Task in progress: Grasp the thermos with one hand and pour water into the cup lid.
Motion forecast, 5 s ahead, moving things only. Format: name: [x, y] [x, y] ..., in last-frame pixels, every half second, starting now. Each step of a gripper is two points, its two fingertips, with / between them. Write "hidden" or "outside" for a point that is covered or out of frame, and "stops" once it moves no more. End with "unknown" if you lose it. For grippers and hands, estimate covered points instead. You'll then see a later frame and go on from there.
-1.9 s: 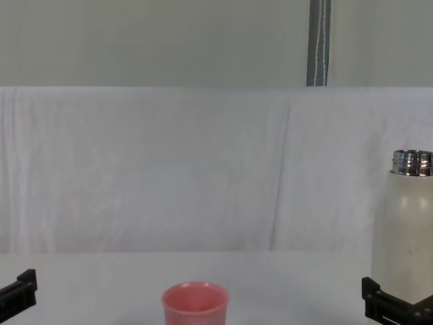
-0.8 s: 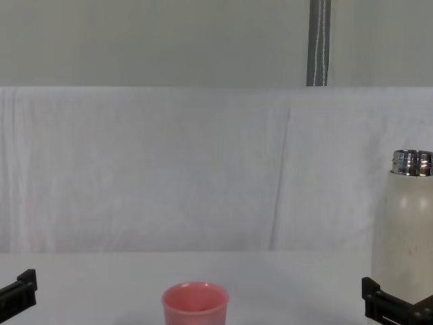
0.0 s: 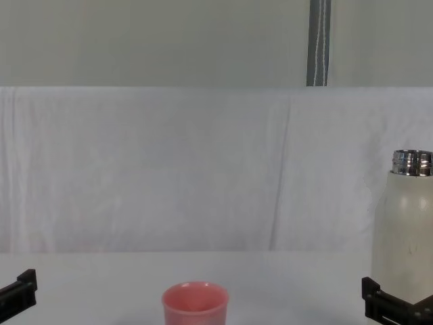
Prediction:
cream thermos bottle: [407, 253] [407, 253] [407, 253] [407, 253] [407, 253] [407, 253] [408, 253] [409, 253] [409, 253] [409, 253] [407, 240]
robot's right gripper: [364, 278]/outside [379, 273]/outside [382, 272]/outside [374, 269]/outside [373, 266]/outside [369, 259]/[429, 257] [368, 258]/[428, 256] [370, 258]/[427, 256] [370, 258]/[427, 256] [370, 258]/[427, 256] [368, 243]/[424, 240]

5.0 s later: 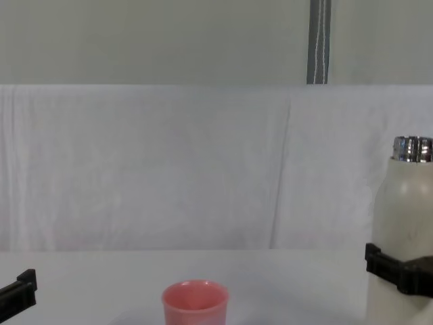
cream thermos bottle: [407, 240] [411, 206] [400, 197] [376, 189] [344, 190] [324, 198] [316, 210] [310, 224] [304, 238] [297, 238] [291, 237]
robot's right gripper: [368, 243]/[424, 240] [372, 206]/[428, 201] [370, 196]/[425, 187] [342, 201]/[391, 175] [309, 207]/[349, 166] [299, 218]/[333, 171] [297, 243]/[325, 191] [293, 265]/[311, 208] [295, 264]/[307, 205] [290, 263]/[299, 204] [284, 263]/[292, 203]

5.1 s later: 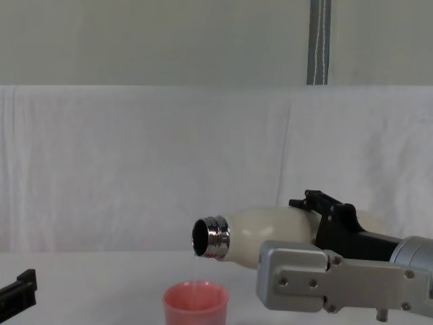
robot's right gripper: [284, 263]/[291, 203] [283, 261]/[289, 201] [284, 259]/[290, 199] [285, 256]/[291, 196] stops

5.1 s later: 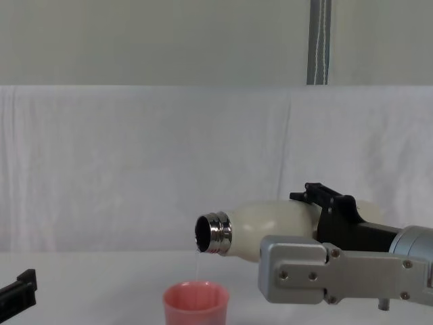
cream thermos bottle: [292, 230] [292, 230] [292, 230] [293, 230] [297, 216] [304, 194] [326, 184] [363, 184] [399, 195] [413, 220] [409, 237]
robot's right gripper: [286, 255]/[292, 196] [286, 255]/[291, 196] [287, 255]/[292, 195] [287, 255]/[293, 196] [281, 247]/[303, 191] [282, 214]/[316, 166] [295, 200]/[338, 163] [329, 196]/[379, 174] [365, 197]/[417, 188] [377, 219]/[429, 215] [373, 236]/[424, 233]

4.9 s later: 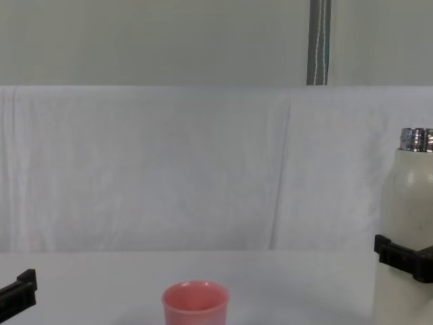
cream thermos bottle: [413, 236] [401, 241] [396, 246] [394, 249] [392, 250] stops
robot's right gripper: [377, 235]/[428, 231] [364, 240]/[414, 237] [359, 244]/[409, 241] [357, 249]/[406, 245] [355, 250]/[404, 246] [355, 250]/[406, 246] [352, 252]/[405, 246] [354, 251]/[407, 247] [361, 251]/[414, 247] [365, 254]/[419, 250] [363, 253]/[418, 249]

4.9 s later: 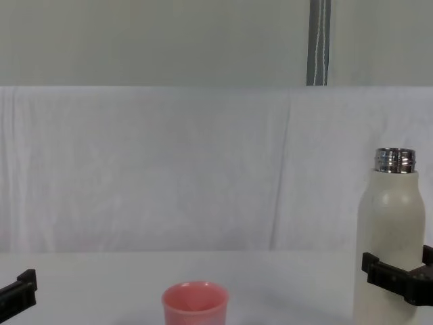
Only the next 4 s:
robot's right gripper: [363, 253]/[417, 249] [369, 256]/[425, 250] [378, 259]/outside [372, 276]/[432, 268] [352, 294]/[411, 284] [340, 297]/[399, 287] stops

